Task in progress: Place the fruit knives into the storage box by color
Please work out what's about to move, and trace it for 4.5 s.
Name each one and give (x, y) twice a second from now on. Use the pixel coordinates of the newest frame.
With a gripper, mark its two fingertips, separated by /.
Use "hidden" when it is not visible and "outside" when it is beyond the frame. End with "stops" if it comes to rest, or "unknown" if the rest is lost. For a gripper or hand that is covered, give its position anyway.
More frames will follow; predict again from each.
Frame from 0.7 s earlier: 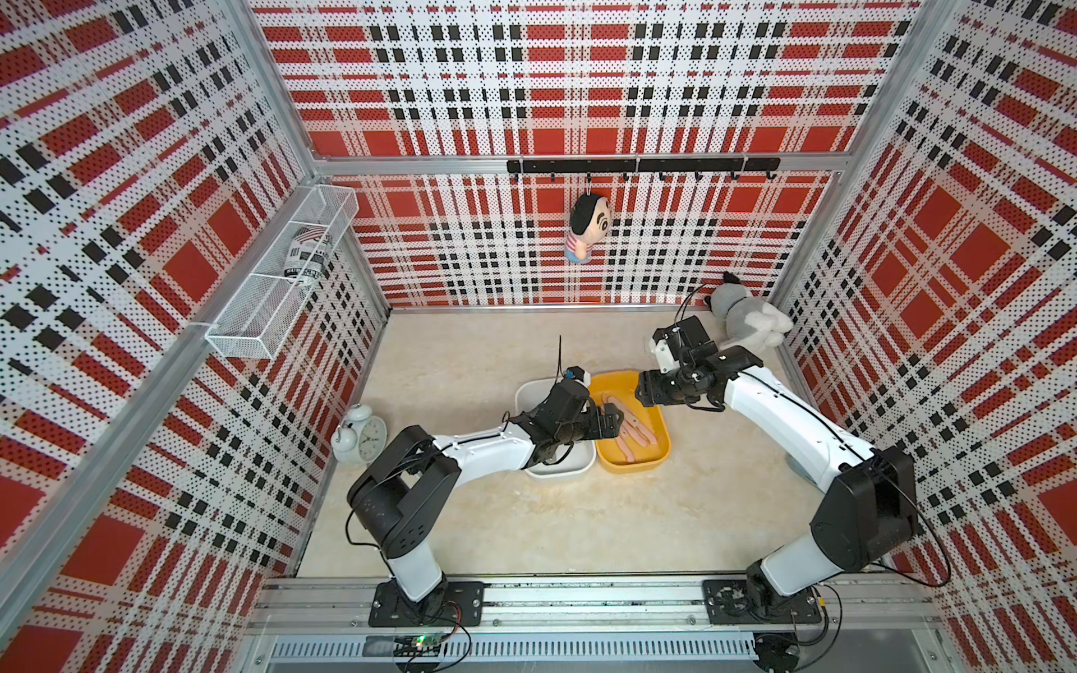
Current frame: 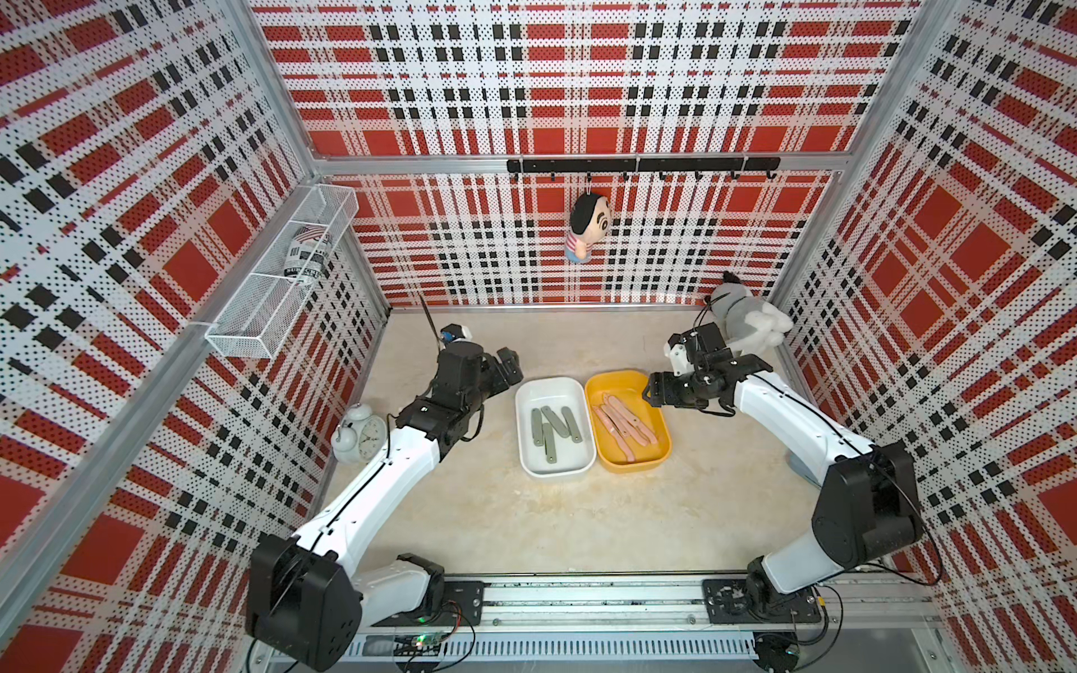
robot's left gripper: (480, 375)/(517, 357) (490, 416)/(525, 400) (525, 405)/(559, 393) (535, 400)/(569, 389) (470, 352)/(510, 335) (398, 395)/(445, 379) (405, 429)/(450, 413) (401, 407)/(446, 393) (408, 393)/(451, 383) (409, 393)/(452, 383)
robot's right gripper: (643, 397)/(671, 399) (643, 421)/(672, 424) (657, 410)/(685, 417) (663, 406)/(693, 414) (698, 365)/(737, 377) (746, 383)/(792, 397) (742, 405)/(789, 419) (712, 384)/(755, 389) stops

